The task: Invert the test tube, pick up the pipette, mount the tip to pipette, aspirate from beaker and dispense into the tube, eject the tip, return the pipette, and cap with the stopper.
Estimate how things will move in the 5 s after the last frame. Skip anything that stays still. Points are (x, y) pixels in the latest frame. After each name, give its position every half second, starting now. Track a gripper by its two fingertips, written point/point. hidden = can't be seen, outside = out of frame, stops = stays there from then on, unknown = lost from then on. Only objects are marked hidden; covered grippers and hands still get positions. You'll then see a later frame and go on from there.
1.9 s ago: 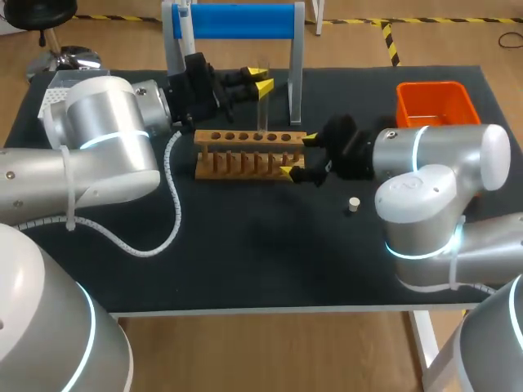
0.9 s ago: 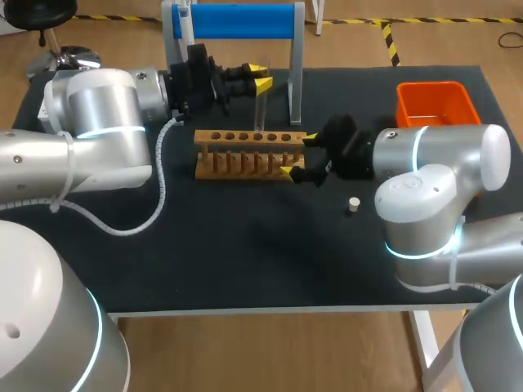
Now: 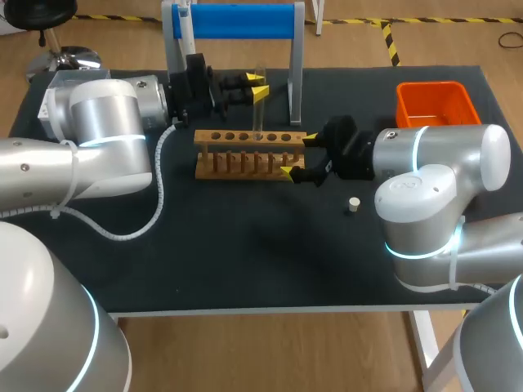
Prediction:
clear glass test tube: (259, 102) (258, 106) (258, 109) (257, 112) (257, 115) (256, 117) (256, 119) (256, 120) (257, 124) stops
robot's left gripper: (266, 81)/(268, 87) (265, 85)/(268, 91) (264, 89)/(266, 94) (264, 92)/(266, 98) (262, 95)/(265, 100) (262, 98)/(265, 103) (262, 99)/(264, 104) (261, 102)/(264, 107) (261, 102)/(266, 111) (246, 95)/(261, 117) (202, 107)/(221, 124)

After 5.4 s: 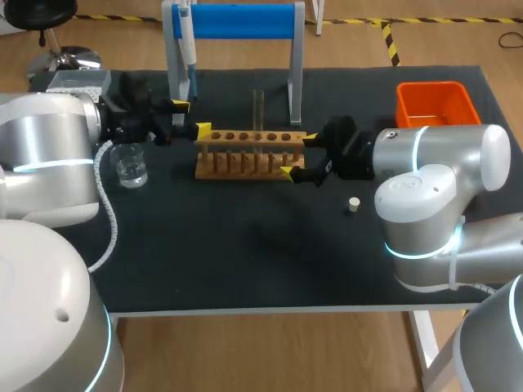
robot's left gripper: (190, 107)/(209, 125) (153, 108)/(177, 124) (41, 122)/(77, 133) (16, 124)/(57, 131) (23, 119)/(64, 124) (33, 112)/(72, 116) (37, 100)/(75, 104) (45, 97)/(80, 100) (48, 97)/(80, 99) (58, 94)/(82, 96) (64, 91)/(81, 93)

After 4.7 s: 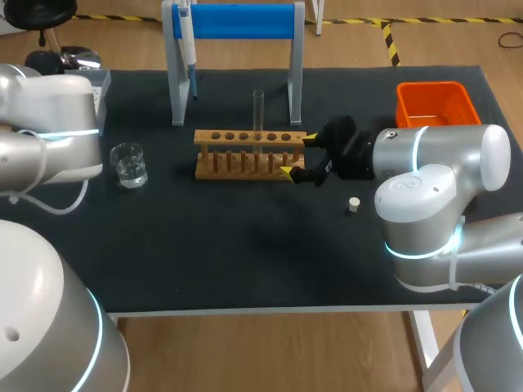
robot's left gripper: (63, 93)/(81, 95) (64, 90)/(82, 92) (65, 89)/(82, 91) (66, 89)/(82, 91) (66, 89)/(82, 91) (67, 90)/(81, 91) (69, 90)/(80, 91) (70, 90)/(80, 91) (72, 90)/(78, 91) stops

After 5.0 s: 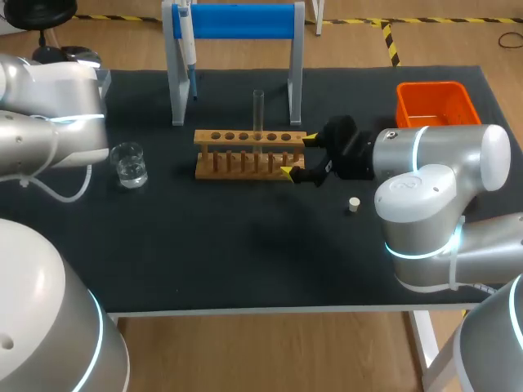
translucent blue pipette tip: hidden hidden hidden hidden hidden hidden (133, 76) (129, 82) (170, 101) (205, 123) (235, 135)
robot's left gripper: (74, 90)/(77, 90) (73, 85)/(76, 86) (72, 79)/(74, 80) (69, 69)/(71, 70) (75, 55)/(78, 56) (105, 57)/(107, 58) (130, 61)/(132, 62) (119, 62)/(121, 63) (172, 86)/(174, 88) (210, 110)/(211, 112) (242, 122)/(243, 124)

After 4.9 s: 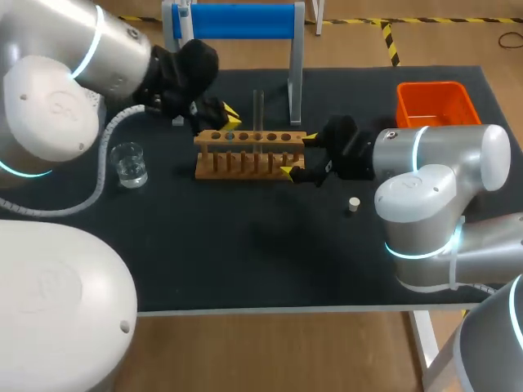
translucent blue pipette tip: (230, 134) (251, 141) (259, 143) stops
robot's left gripper: (237, 120)/(237, 123) (259, 127)/(260, 130) (267, 130)/(268, 133) stops
robot's right gripper: (281, 170)/(300, 144) (281, 170)/(300, 144) (281, 170)/(300, 144) (284, 175)/(302, 147) (294, 183)/(306, 149) (312, 182)/(313, 145) (319, 181)/(313, 146) (295, 176)/(289, 142) (280, 170)/(276, 137) (268, 156)/(266, 138) (259, 154)/(256, 131)

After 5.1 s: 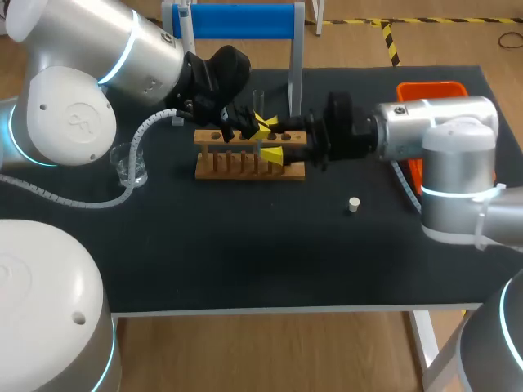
translucent blue pipette tip: (259, 143) (259, 143) (259, 143) (259, 143) (261, 142) (293, 149) (322, 157) (349, 165) (375, 173) stops
robot's left gripper: (267, 130)/(268, 133) (267, 130)/(268, 133) (267, 130)/(268, 133) (267, 130)/(268, 133) (266, 128)/(269, 135) (262, 116)/(274, 148) (262, 115)/(274, 149) (262, 115)/(274, 149) (262, 115)/(274, 149) (257, 113)/(271, 146) (185, 85)/(212, 108)
robot's right gripper: (257, 153)/(255, 131) (250, 149)/(247, 133) (248, 151)/(245, 137) (247, 149)/(245, 139) (247, 146)/(247, 144) (276, 153)/(276, 151) (332, 169)/(332, 167) (363, 179)/(362, 176) stops

